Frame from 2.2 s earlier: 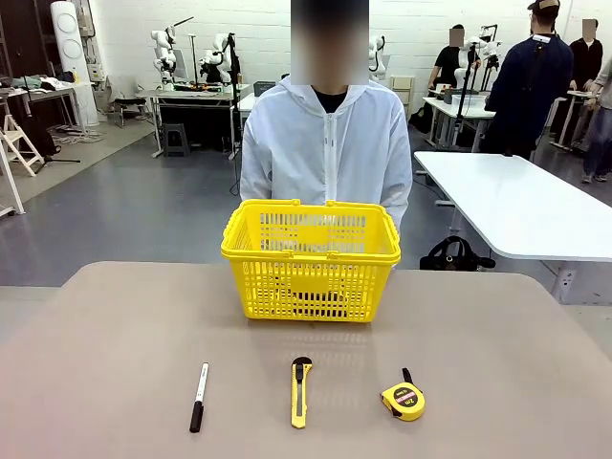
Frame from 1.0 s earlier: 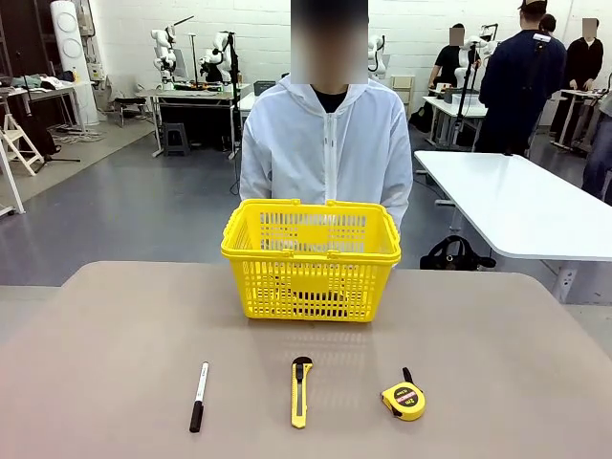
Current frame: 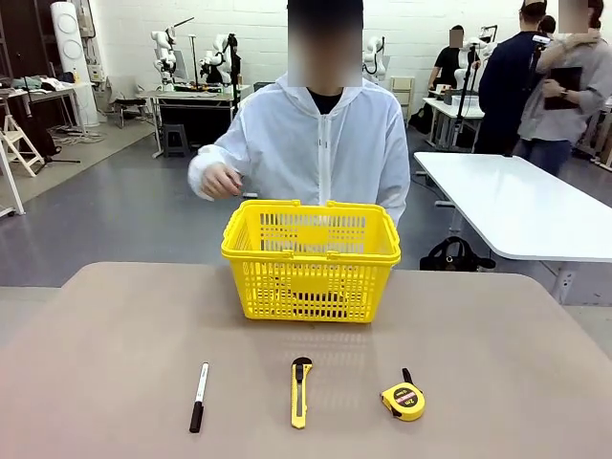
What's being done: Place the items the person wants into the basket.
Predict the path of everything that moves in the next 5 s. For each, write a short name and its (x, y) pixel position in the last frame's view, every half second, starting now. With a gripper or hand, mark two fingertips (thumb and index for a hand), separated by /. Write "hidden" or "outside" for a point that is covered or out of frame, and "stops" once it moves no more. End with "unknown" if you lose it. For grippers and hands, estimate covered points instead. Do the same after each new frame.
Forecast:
person's hand: (240, 185)/(237, 194) (218, 243)/(212, 265) (200, 289)/(192, 320) (201, 285)/(193, 316) (202, 281)/(195, 311) (206, 275)/(199, 303) (207, 270)/(200, 299) stops
robot's left gripper: outside outside outside (41, 217)/(13, 192) (147, 301)/(99, 277) (183, 336)/(133, 323) (203, 355)/(150, 349) (204, 355)/(151, 349) (206, 374)/(153, 370) (216, 392)/(164, 393) (222, 399)/(170, 401)

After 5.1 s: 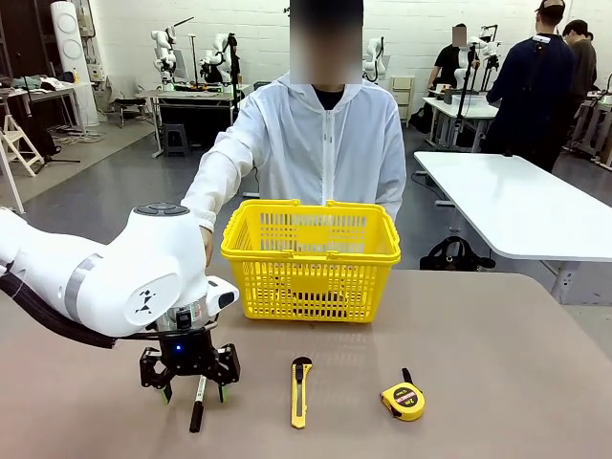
white marker with black cap: (199, 398) (199, 398) (198, 396) (197, 393) (173, 321) (199, 240) (238, 202) (259, 205) (264, 209) (270, 216) (279, 233)
robot's left gripper: (221, 399)/(173, 401) (202, 405)/(198, 405) (206, 402)/(196, 403) (204, 402)/(198, 402) (186, 344)/(178, 344) (197, 246)/(190, 244) (238, 200)/(233, 198) (263, 212)/(259, 211) (266, 214)/(262, 213) (268, 217)/(264, 215) (282, 239)/(279, 237)

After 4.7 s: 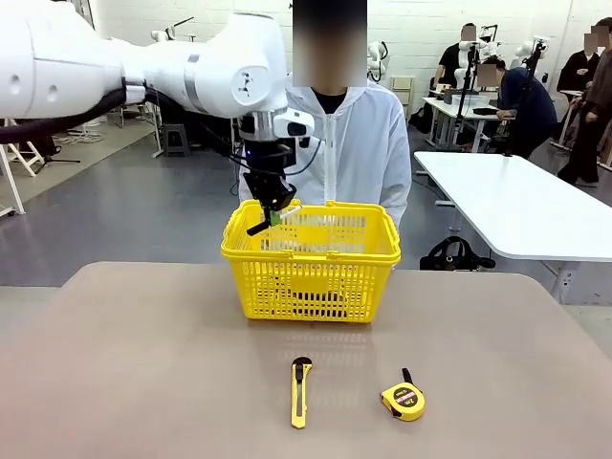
white marker with black cap: (274, 220) (281, 242) (284, 253) (284, 266) (283, 284) (283, 301) stops
robot's left gripper: (275, 225)/(272, 223) (282, 247)/(280, 244) (287, 261)/(277, 251) (290, 260)/(275, 243) (291, 259)/(275, 241) (284, 231)/(266, 212) (212, 220)/(185, 193) (167, 254)/(133, 224) (164, 265)/(130, 239) stops

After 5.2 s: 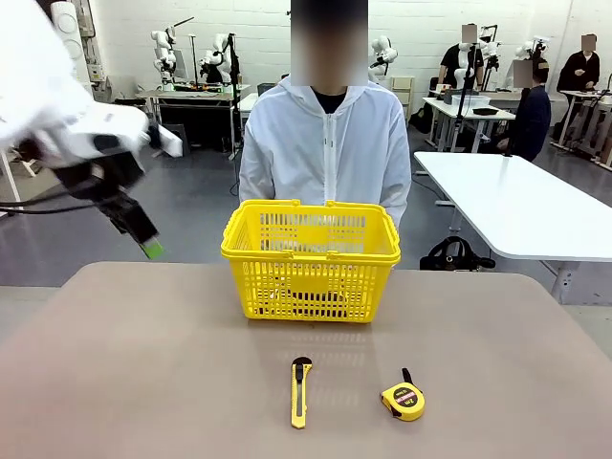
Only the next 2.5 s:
robot's left gripper: (158, 256)/(132, 234) outside/(11, 195) outside outside outside outside

